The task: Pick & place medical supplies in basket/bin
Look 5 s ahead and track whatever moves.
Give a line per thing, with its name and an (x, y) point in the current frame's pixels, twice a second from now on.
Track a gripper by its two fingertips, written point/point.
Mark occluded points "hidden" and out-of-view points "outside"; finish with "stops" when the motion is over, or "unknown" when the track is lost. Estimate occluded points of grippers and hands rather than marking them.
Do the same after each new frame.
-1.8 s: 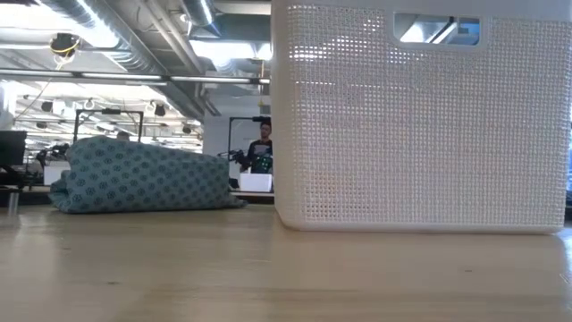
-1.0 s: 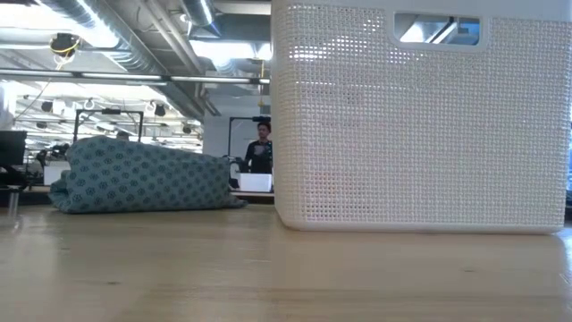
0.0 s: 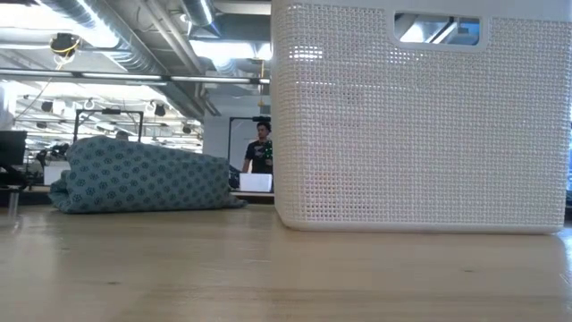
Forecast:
white woven plastic basket: (420, 109) (420, 109) (420, 109) (427, 110) (440, 111) stops
robot's right gripper: (351, 3)/(360, 13) (400, 61)/(411, 67) (416, 90)/(431, 93) (437, 128)/(452, 126) (432, 128)/(449, 127) (430, 125)/(453, 125) (369, 43)/(385, 57) outside outside outside outside

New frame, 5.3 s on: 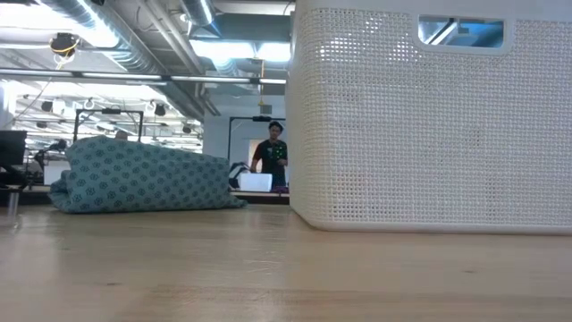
white woven plastic basket: (440, 111) (415, 116) (391, 121) (375, 124) stops
robot's left gripper: outside outside outside outside outside (165, 10)/outside (164, 46)/(159, 29) (157, 76)/(155, 63) (157, 95)/(156, 84) (156, 97)/(155, 87) (156, 98)/(156, 89)
robot's right gripper: outside outside outside/(556, 63) (510, 67)/(484, 84) (510, 69)/(483, 82) stops

